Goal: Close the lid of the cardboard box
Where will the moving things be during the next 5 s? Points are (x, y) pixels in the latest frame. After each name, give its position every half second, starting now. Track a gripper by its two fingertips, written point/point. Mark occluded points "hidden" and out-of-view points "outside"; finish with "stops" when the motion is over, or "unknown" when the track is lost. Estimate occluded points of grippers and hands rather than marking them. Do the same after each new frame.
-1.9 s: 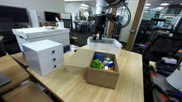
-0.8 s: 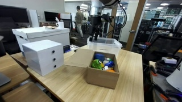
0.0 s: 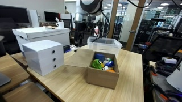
brown cardboard box with hinged lid: (97, 67) (97, 67) (97, 67) (97, 67) (98, 68) (101, 68) (103, 67) (104, 67) (105, 67) (106, 67) (107, 69)
gripper: (81, 45)/(77, 47) (76, 46)/(72, 48) (71, 50)/(67, 52) (71, 54)/(68, 55) (75, 54)/(75, 55) (77, 53)/(77, 53) (78, 49)/(78, 50) (80, 46)/(80, 46) (87, 44)/(87, 44) (92, 43)/(92, 43) (98, 42)/(98, 42)

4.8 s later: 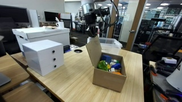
brown cardboard box with hinged lid: (107, 67) (109, 71) (109, 71) (109, 71) (109, 72) (109, 72) (107, 72) (106, 72) (107, 71) stops
gripper: (95, 42)/(95, 42) (105, 41)/(105, 41) (115, 42)/(115, 43) (114, 52)/(114, 52) (115, 57)/(115, 57) (114, 59)/(115, 60) (113, 60)/(113, 60) (112, 60)/(112, 60) (112, 60)/(111, 60) (114, 57)/(113, 58) (116, 48)/(116, 51)

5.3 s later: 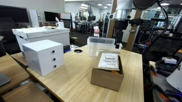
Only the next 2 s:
gripper: (116, 45)/(117, 49) (114, 38)/(118, 40) (113, 28)/(116, 29) (114, 22)/(117, 22) (115, 20)/(117, 19)

